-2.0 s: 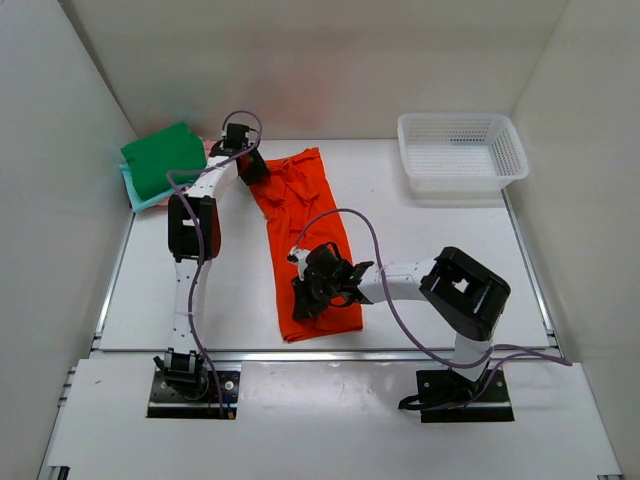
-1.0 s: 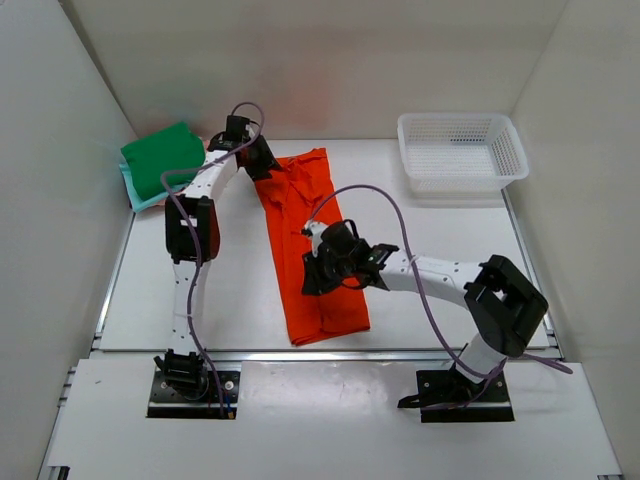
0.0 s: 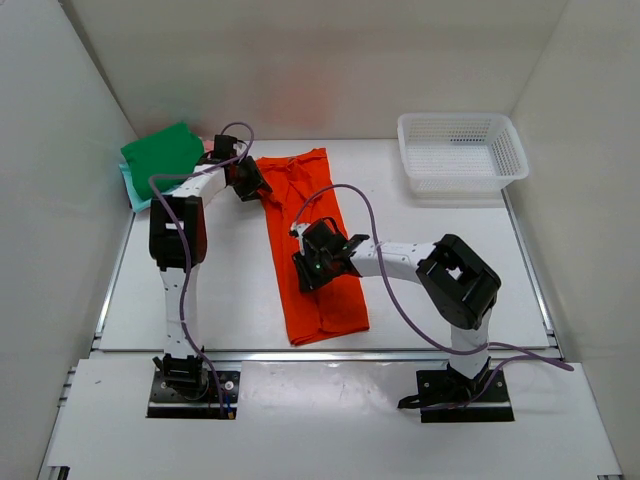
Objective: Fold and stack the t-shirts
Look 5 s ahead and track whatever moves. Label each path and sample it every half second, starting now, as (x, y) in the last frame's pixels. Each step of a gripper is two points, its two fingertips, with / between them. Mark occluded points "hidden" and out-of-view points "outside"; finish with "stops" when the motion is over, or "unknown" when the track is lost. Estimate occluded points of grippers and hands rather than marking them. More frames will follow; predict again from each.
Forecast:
orange t-shirt: (311, 245) (311, 245) (311, 245) (311, 245) (311, 245) (311, 245) (310, 250) (309, 253) (306, 243) (305, 229) (304, 222)
robot's left gripper: (261, 197)/(270, 190) (258, 195)/(268, 188) (259, 195)/(269, 188) (261, 204)/(271, 197) (284, 287)/(297, 281) (293, 326)/(309, 320) (300, 344)/(304, 342) (287, 346)/(287, 346) (286, 307)/(286, 307) (283, 266)/(284, 265) (278, 239)/(286, 234)
robot's right gripper: (301, 290)/(306, 287) (303, 287)/(305, 286) (311, 286)/(313, 286) (323, 278)/(330, 276) (353, 297)/(361, 295) (364, 310)/(375, 310) (358, 328)/(360, 328) (352, 337)/(354, 337) (343, 301)/(345, 300) (343, 258)/(345, 258) (339, 220)/(343, 221)

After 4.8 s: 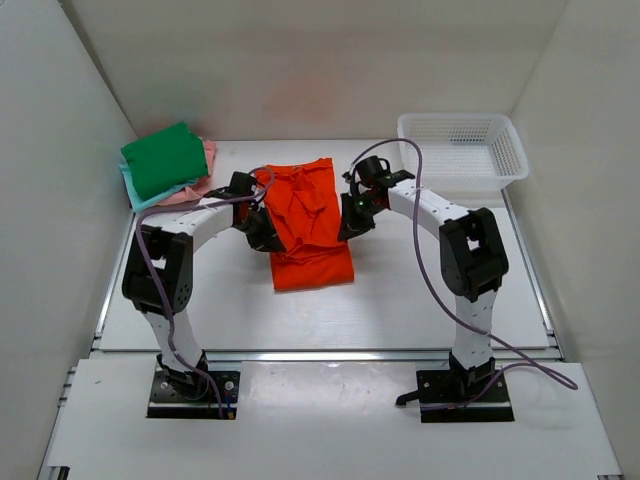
orange t-shirt: (304, 224) (305, 220) (305, 220) (305, 220) (305, 220) (305, 226) (310, 245) (310, 230) (311, 219) (313, 214) (313, 214)
robot's left gripper: (284, 251)/(285, 251) (265, 218)/(281, 197) (278, 271)/(297, 255) (277, 273)/(287, 266) (276, 288)/(288, 281) (288, 281)/(288, 281) (276, 313)/(276, 313) (274, 244)/(274, 244) (267, 183)/(267, 182) (261, 230)/(277, 216) (267, 197)/(281, 185)
robot's right gripper: (340, 239)/(342, 239) (348, 198)/(355, 200) (355, 259)/(363, 260) (357, 275)/(364, 275) (356, 278)/(364, 279) (348, 272)/(350, 273) (352, 310)/(354, 310) (350, 239)/(351, 239) (347, 174)/(352, 177) (366, 183)/(373, 186) (358, 193)/(364, 195)

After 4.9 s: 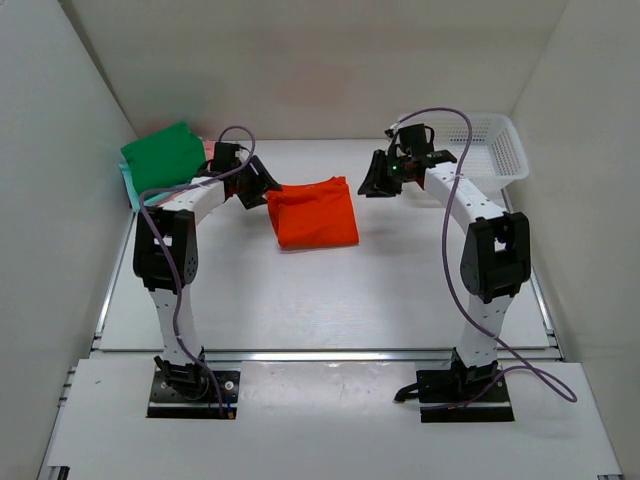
robot's left gripper: (267, 201)/(281, 189) (276, 202)/(286, 192) (276, 191)/(286, 180) (279, 193)/(287, 184) (278, 196)/(286, 188) (283, 190)/(283, 190) (273, 192)/(273, 192) (274, 190)/(274, 190) (275, 191)/(275, 191) (276, 193)/(276, 193) (276, 196)/(276, 196)
robot's right gripper: (359, 192)/(366, 195) (361, 192)/(368, 194) (361, 192)/(368, 195) (363, 192)/(370, 195) (363, 194)/(369, 196) (366, 192)/(372, 194) (365, 191)/(371, 194) (346, 193)/(355, 196) (333, 180)/(342, 183) (333, 185)/(341, 187) (337, 186)/(338, 187)

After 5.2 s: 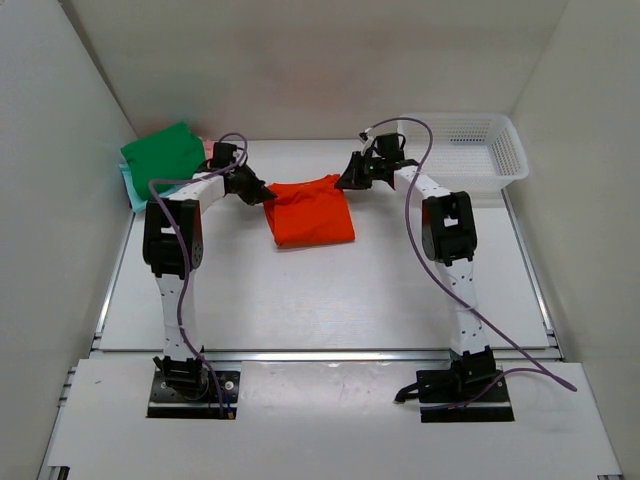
orange t-shirt: (309, 213) (309, 214) (309, 221) (310, 232) (310, 239) (309, 237) (311, 222) (311, 210) (311, 212) (312, 227) (315, 262)
robot's left gripper: (275, 197)/(275, 197) (271, 186)/(271, 186) (269, 230)/(269, 230) (273, 256)/(273, 256) (266, 253)/(266, 253) (268, 210)/(268, 210) (270, 194)/(270, 194) (271, 190)/(271, 190) (270, 192)/(270, 192) (272, 256)/(272, 256) (270, 277)/(270, 277)
robot's right gripper: (336, 186)/(337, 187) (342, 190)/(344, 190) (345, 231)/(346, 230) (348, 257)/(350, 257) (350, 244)/(351, 244) (342, 216)/(344, 216) (341, 186)/(343, 186) (340, 179)/(341, 180) (351, 193)/(352, 193) (358, 264)/(359, 264) (365, 275)/(366, 274)

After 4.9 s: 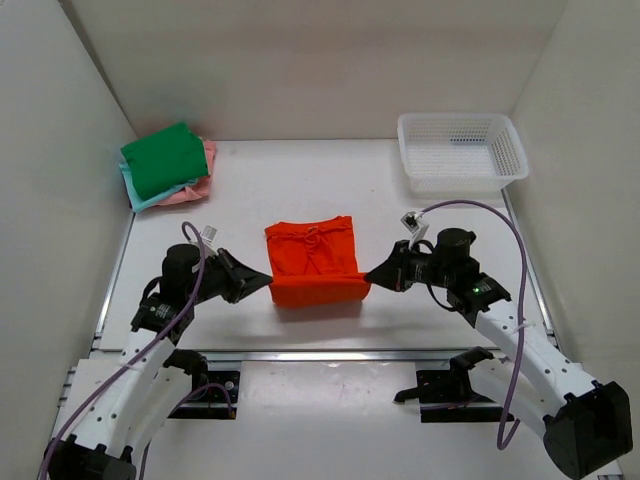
orange t-shirt: (315, 263) (316, 257) (311, 251) (311, 251) (311, 251) (311, 251) (313, 249) stops
robot's left gripper: (271, 278)/(271, 278) (268, 241)/(268, 241) (251, 231)/(265, 209) (259, 232)/(270, 211) (271, 221)/(277, 200) (275, 227)/(282, 206) (276, 229)/(284, 208) (277, 230)/(285, 209) (274, 226)/(281, 205) (252, 184)/(268, 169) (256, 217)/(259, 216)
robot's right gripper: (365, 276)/(366, 275) (358, 233)/(359, 233) (339, 197)/(351, 199) (353, 185)/(359, 186) (323, 197)/(330, 198) (318, 210)/(327, 211) (325, 218)/(327, 218) (335, 202)/(336, 202) (332, 200)/(341, 201) (363, 182)/(376, 183) (382, 218)/(397, 217)

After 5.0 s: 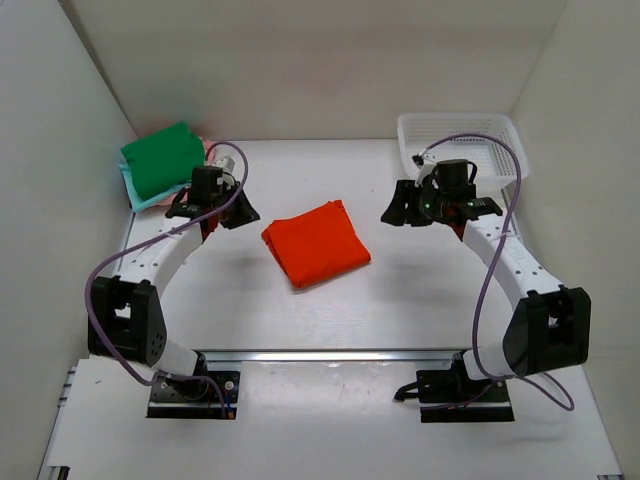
orange t-shirt: (316, 245) (316, 245) (316, 245) (316, 245) (314, 243) (298, 224) (272, 199) (246, 174) (221, 149) (207, 139) (182, 144)
robot's left gripper: (256, 217)/(259, 216) (255, 253)/(277, 240) (267, 264)/(291, 248) (272, 273)/(295, 258) (277, 272)/(296, 259) (290, 252)/(290, 252) (245, 190)/(246, 190) (226, 172)/(227, 172) (209, 128)/(210, 128) (167, 126)/(168, 126) (141, 142)/(142, 142)
robot's right gripper: (382, 218)/(397, 217) (393, 228)/(407, 229) (400, 231)/(414, 232) (402, 235)/(416, 236) (403, 242)/(417, 243) (408, 246)/(422, 248) (405, 254)/(416, 256) (383, 265)/(392, 267) (370, 265)/(379, 267) (362, 257)/(371, 259) (355, 252)/(365, 254)

